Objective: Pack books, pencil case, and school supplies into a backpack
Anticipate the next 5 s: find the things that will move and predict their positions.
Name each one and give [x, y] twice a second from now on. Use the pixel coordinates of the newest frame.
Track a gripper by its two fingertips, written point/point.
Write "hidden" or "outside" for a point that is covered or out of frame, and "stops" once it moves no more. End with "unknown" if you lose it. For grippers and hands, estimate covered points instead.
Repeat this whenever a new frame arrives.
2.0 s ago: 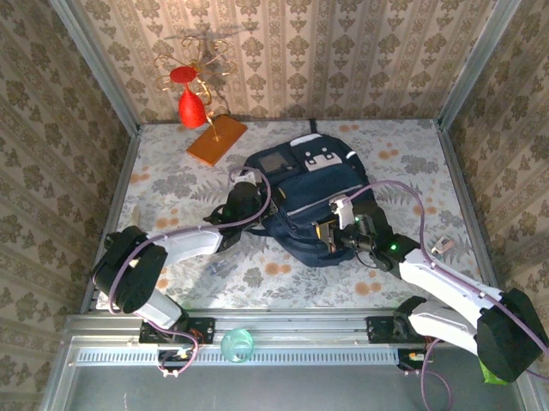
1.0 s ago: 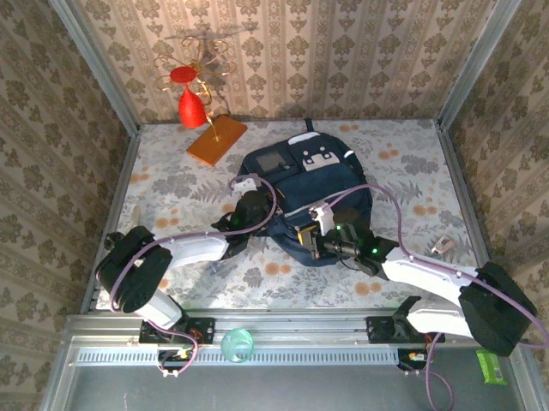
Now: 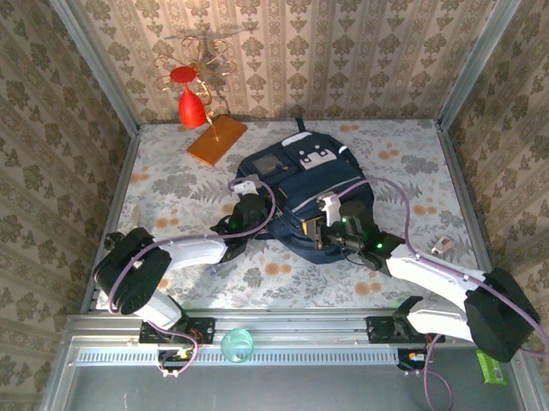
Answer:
navy blue backpack: [306, 196] [314, 188] [315, 187] [315, 187] [315, 188] [315, 188] [315, 188] [310, 190] [303, 191] stops
left gripper: [281, 205]/[280, 213] [292, 195]/[289, 203] [298, 196]/[294, 204] [299, 198]/[296, 206] [299, 199]/[295, 207] [298, 199]/[294, 207] [297, 199]/[294, 206] [287, 195]/[284, 202] [277, 184]/[276, 193] [269, 178]/[269, 189] [275, 178]/[274, 190]
right gripper: [304, 224]/[305, 230] [324, 219]/[325, 225] [327, 221]/[328, 227] [319, 224]/[320, 230] [310, 224]/[311, 231] [304, 221]/[305, 228] [302, 218]/[302, 225] [319, 213]/[318, 224] [364, 204]/[359, 217] [404, 201]/[396, 214] [418, 213]/[419, 225]

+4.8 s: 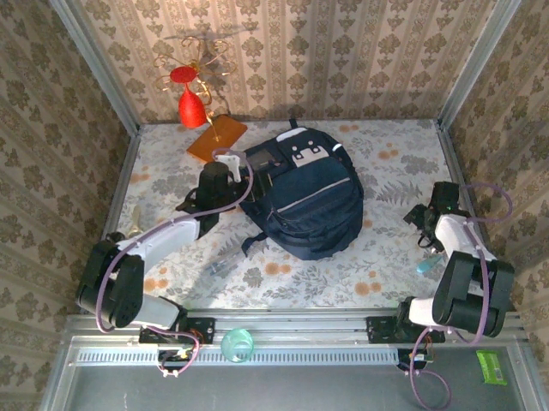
small pink stapler: hidden [443, 246] [440, 247] [436, 243] hidden [421, 229] stops
light blue highlighter: [429, 263] [429, 263] [429, 263] [429, 263] [429, 263] [429, 263] [426, 261] [422, 258] [416, 254] [408, 248] [401, 244]
left gripper: [269, 178]/[269, 189] [285, 179]/[283, 192] [287, 179]/[284, 192] [280, 182]/[278, 193] [286, 189]/[283, 200] [297, 197]/[290, 211] [305, 198]/[298, 211] [312, 197]/[306, 208] [311, 197]/[305, 208] [306, 198]/[300, 210] [299, 198]/[293, 210]
right gripper: [413, 210]/[406, 220] [427, 217]/[438, 234] [424, 228]/[438, 249] [424, 230]/[437, 248] [390, 188]/[384, 202] [392, 188]/[386, 202] [396, 202]/[403, 226] [401, 220]/[423, 255] [404, 224]/[432, 260] [405, 219]/[433, 247] [407, 216]/[435, 238]

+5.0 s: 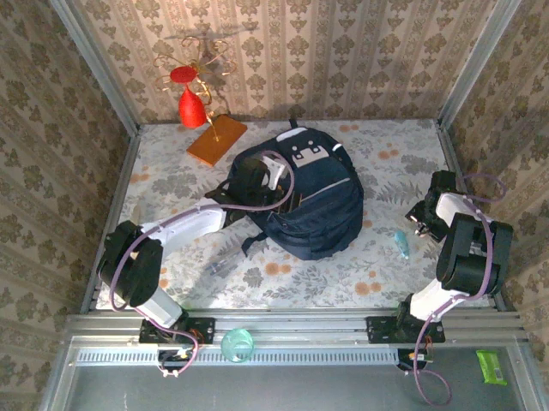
small pink stapler: [424, 227] [407, 212] [387, 199] [382, 198] [373, 197] [348, 193] [315, 185] [306, 182] stops
light blue highlighter: [401, 244] [401, 244] [401, 244] [401, 244] [401, 244] [401, 244] [401, 244] [401, 244] [401, 244] [401, 245] [382, 226]
left gripper: [299, 198]/[293, 210] [311, 199]/[303, 210] [329, 205]/[315, 218] [322, 200]/[313, 208] [316, 194]/[310, 199] [309, 179]/[305, 183] [304, 161]/[300, 165] [303, 158]/[299, 163] [303, 161]/[299, 166] stops
right gripper: [407, 216]/[435, 238] [398, 202]/[411, 219] [384, 190]/[385, 203] [379, 190]/[380, 202] [371, 189]/[373, 202] [346, 186]/[349, 198] [313, 178]/[318, 188] [317, 172]/[317, 185] [367, 208]/[384, 220] [376, 227]/[412, 246] [365, 214]/[392, 231]

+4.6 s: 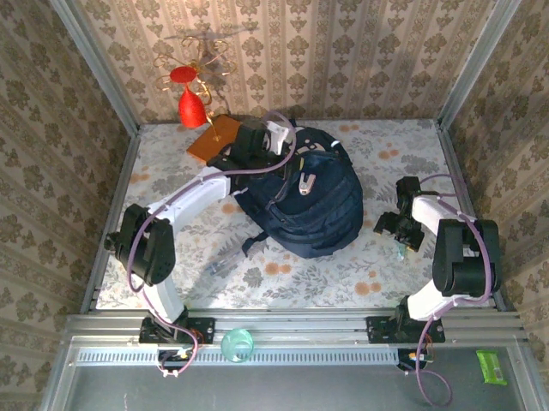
light blue highlighter: [401, 246] [377, 221] [353, 197] hidden hidden hidden hidden hidden hidden hidden hidden
clear plastic pen case: [234, 258] [234, 258] [234, 258] [234, 258] [234, 258] [234, 258] [234, 258] [234, 258] [234, 257] [234, 256] [260, 246]
left gripper: [302, 163]/[298, 168] [302, 163]/[298, 168] [301, 163]/[298, 169] [300, 165]/[297, 173] [299, 168]/[295, 179] [297, 172]/[293, 185] [268, 206]/[270, 222] [232, 248]/[242, 267] [233, 250]/[240, 263] [235, 252]/[239, 259] [267, 242]/[266, 249]
right gripper: [376, 229]/[414, 250] [362, 210]/[386, 226] [348, 190]/[358, 202] [336, 184]/[340, 196] [327, 186]/[330, 202] [317, 189]/[319, 208] [326, 188]/[328, 206] [340, 186]/[341, 203] [335, 185]/[335, 199] [330, 184]/[329, 196] [326, 176]/[326, 184]

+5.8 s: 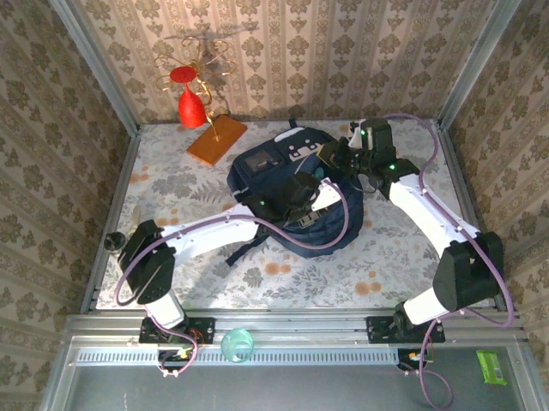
navy blue backpack: [298, 190] [299, 188] [299, 187] [299, 187] [300, 188] [301, 188] [304, 189] [310, 189] stops
clear plastic pen case: [306, 218] [309, 209] [309, 204] [307, 206] hidden hidden hidden hidden hidden hidden hidden
left gripper: [311, 216]/[307, 221] [316, 206]/[311, 212] [318, 199]/[309, 210] [317, 200]/[303, 214] [306, 194]/[295, 207] [290, 181]/[286, 193] [284, 180]/[283, 190] [285, 188]/[283, 194] [292, 197]/[290, 203] stops
right gripper: [319, 152]/[322, 157] [318, 149]/[321, 155] [316, 147]/[319, 153] [316, 147]/[319, 153] [322, 159]/[324, 166] [332, 177]/[331, 187] [340, 179]/[339, 189] [348, 170]/[347, 179] [350, 199]/[351, 215] [295, 225]/[300, 239] [280, 224]/[285, 235]

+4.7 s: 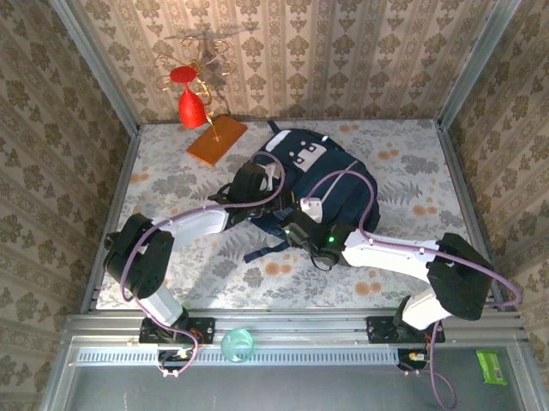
left gripper: [293, 196]/[291, 202] [293, 195]/[291, 201] [293, 195]/[291, 201] [293, 196]/[291, 202] [293, 196]/[291, 202] [293, 196]/[291, 202] [293, 196]/[291, 202] [292, 196]/[291, 202] [290, 196]/[288, 202] [289, 196]/[287, 202] [293, 200]/[287, 218]
right gripper: [282, 224]/[288, 237] [278, 223]/[283, 234] [280, 225]/[284, 230] [293, 226]/[295, 232] [298, 225]/[297, 236] [297, 226]/[297, 237] [296, 228]/[297, 237] [296, 231]/[298, 237] [312, 231]/[313, 238] [327, 227]/[328, 234] [331, 225]/[332, 236]

